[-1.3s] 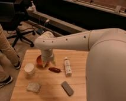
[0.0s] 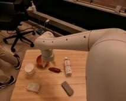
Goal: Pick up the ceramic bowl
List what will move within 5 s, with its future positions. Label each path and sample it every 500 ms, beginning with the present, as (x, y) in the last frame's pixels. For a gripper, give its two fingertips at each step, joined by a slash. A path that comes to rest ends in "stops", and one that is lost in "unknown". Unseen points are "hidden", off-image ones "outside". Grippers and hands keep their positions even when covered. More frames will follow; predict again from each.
red ceramic bowl: (43, 61) (43, 61) (43, 61) (43, 61) (43, 61) (43, 61) (43, 60) (42, 60) (43, 57) (46, 55) (46, 55)
robot's right gripper: (45, 67)/(57, 66) (45, 67)/(57, 66) (45, 67)/(57, 66) (45, 62)/(57, 60) (44, 57)/(55, 56) (45, 59)/(55, 57) (45, 61)/(55, 59) (48, 61)/(51, 61) (49, 57)/(50, 57) (54, 56)/(54, 56) (54, 55)/(55, 55)

